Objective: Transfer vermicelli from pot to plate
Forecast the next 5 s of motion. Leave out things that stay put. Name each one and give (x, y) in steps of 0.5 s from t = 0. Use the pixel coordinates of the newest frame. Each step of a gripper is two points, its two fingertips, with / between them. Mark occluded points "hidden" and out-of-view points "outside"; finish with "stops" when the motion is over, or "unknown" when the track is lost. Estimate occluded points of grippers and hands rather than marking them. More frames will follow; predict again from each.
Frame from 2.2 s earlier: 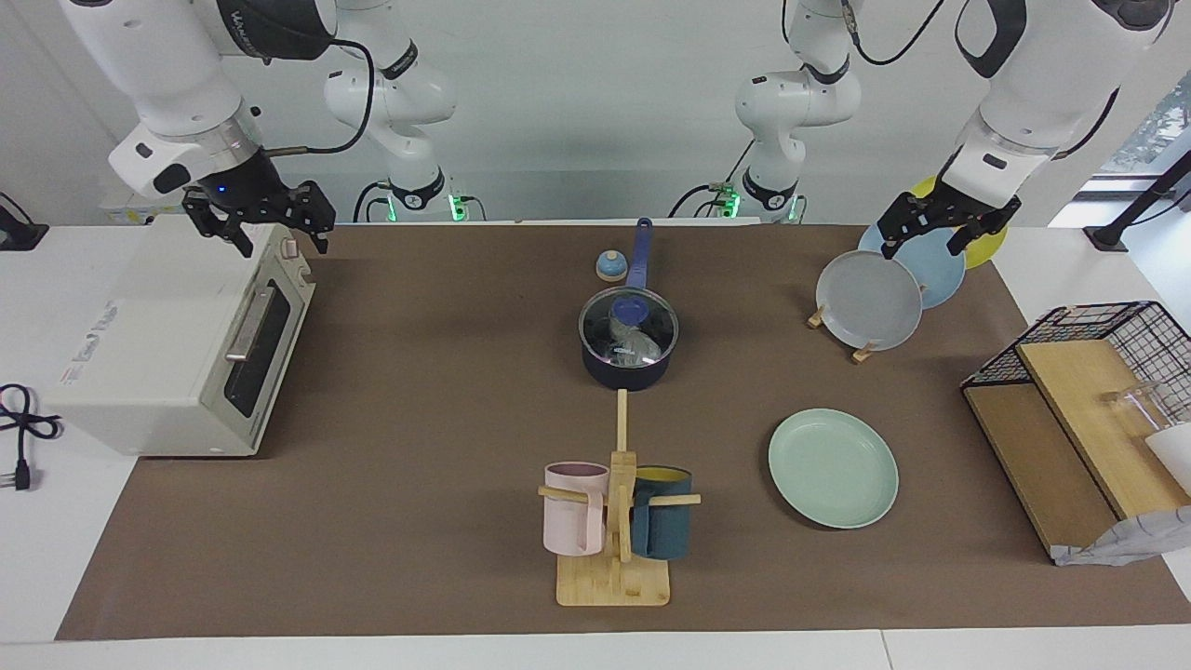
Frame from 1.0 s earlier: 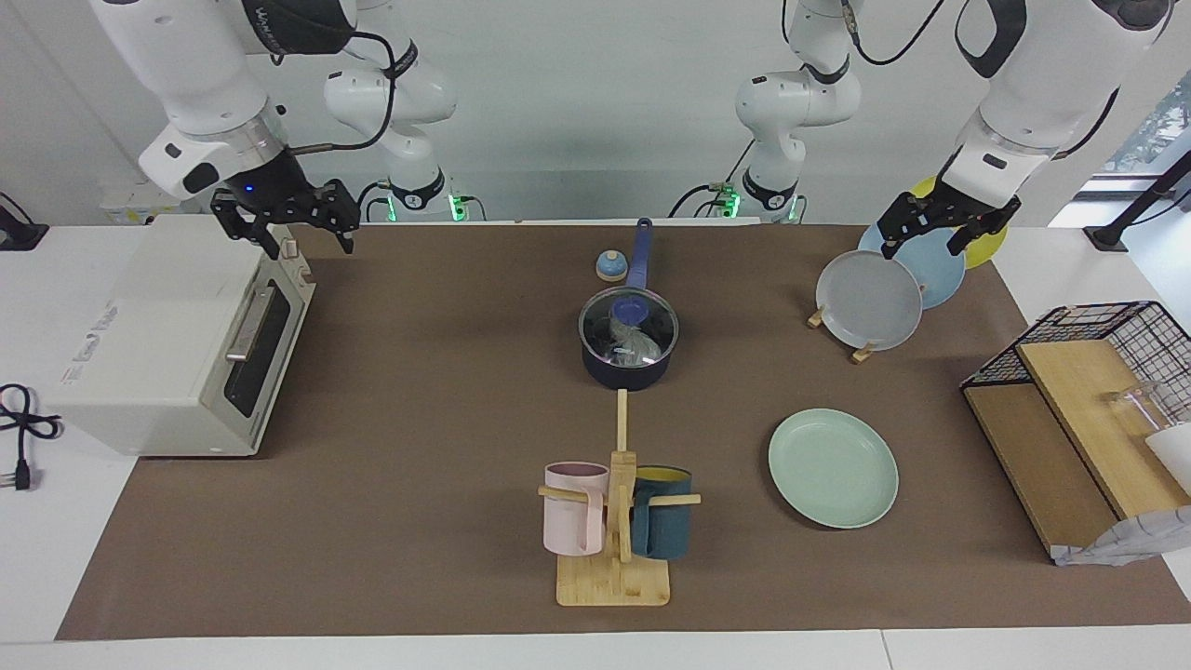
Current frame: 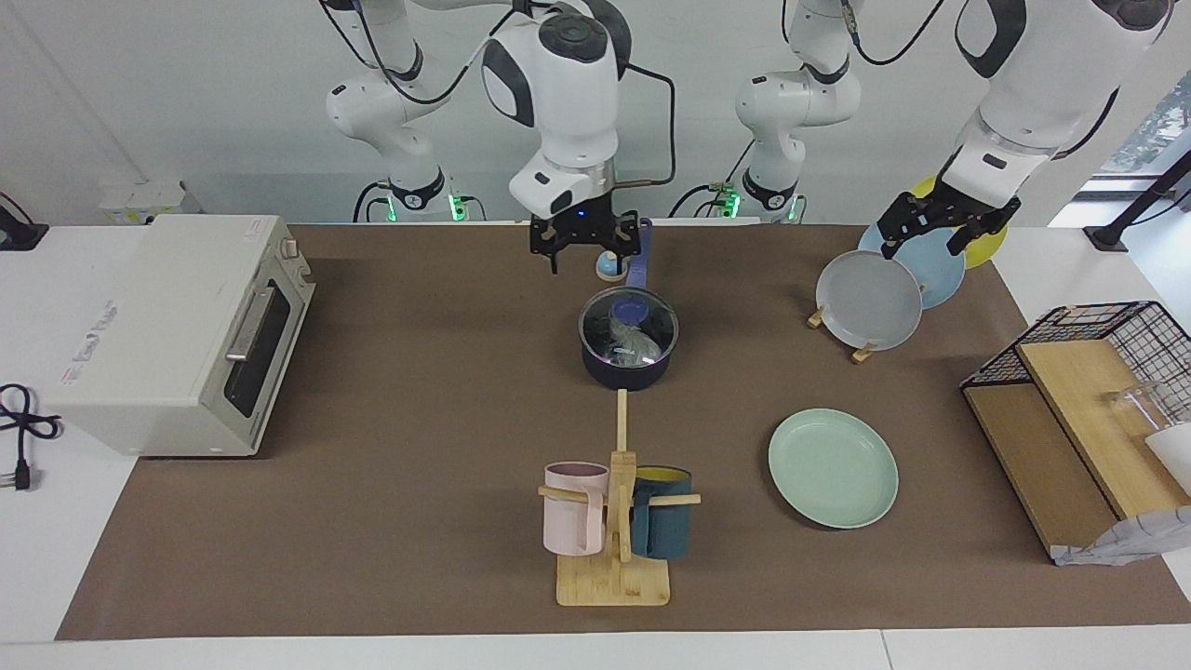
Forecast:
glass lid with blue knob: (629, 328) (629, 328) (629, 328) (629, 328) (629, 328) (628, 328) (627, 328) (612, 328) (541, 351) (454, 381) (400, 396)
robot's left gripper: (892, 254)/(953, 249) (892, 254)/(953, 249) (892, 254)/(953, 249) (892, 254)/(953, 249) (892, 254)/(953, 249) (892, 254)/(953, 249) (892, 254)/(953, 249) (892, 254)/(953, 249) (875, 253)/(937, 250) (702, 265)/(760, 262) (614, 301)/(664, 298)
robot's right gripper: (553, 270)/(612, 271) (607, 286)/(661, 287) (603, 302)/(655, 302) (600, 306)/(651, 304) (595, 311)/(646, 309) (599, 312)/(646, 310) (609, 313)/(645, 311) (600, 311)/(637, 309) (520, 328)/(561, 326) (415, 369)/(457, 362) (370, 381)/(410, 375)

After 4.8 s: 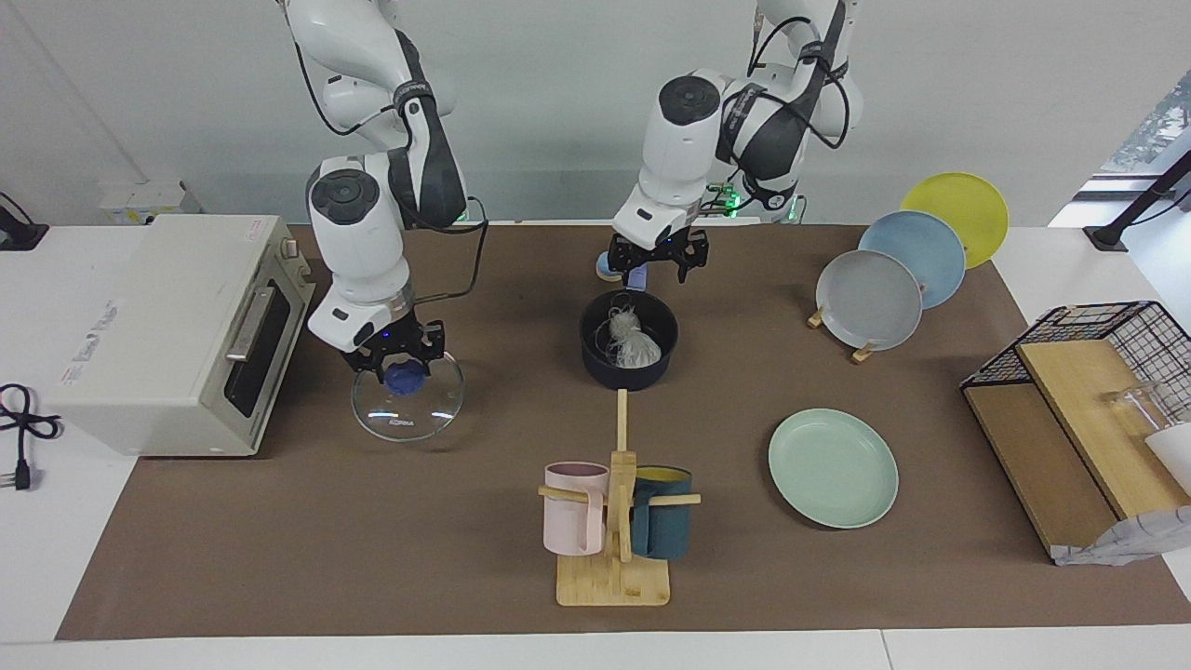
white vermicelli bundle: (633, 342) (633, 342) (633, 342) (631, 345) (639, 342) (698, 327) (826, 382) (824, 439) (825, 455) stops
robot's left gripper: (628, 284)/(681, 281) (602, 311)/(650, 309) (598, 329)/(645, 326) (606, 339)/(634, 338) (621, 331)/(631, 331) (701, 301)/(712, 301) (826, 357)/(836, 357) (823, 417)/(833, 417) (820, 434)/(829, 434) (827, 420)/(870, 422) (888, 317)/(949, 317)
robot's right gripper: (387, 380)/(427, 373) (367, 380)/(405, 375) (363, 382)/(401, 377) (371, 380)/(407, 376) (373, 379)/(409, 375) (367, 377)/(414, 372) (354, 364)/(409, 357) (316, 299)/(380, 292) (290, 244)/(355, 240) (281, 256)/(346, 253) (277, 253)/(343, 251)

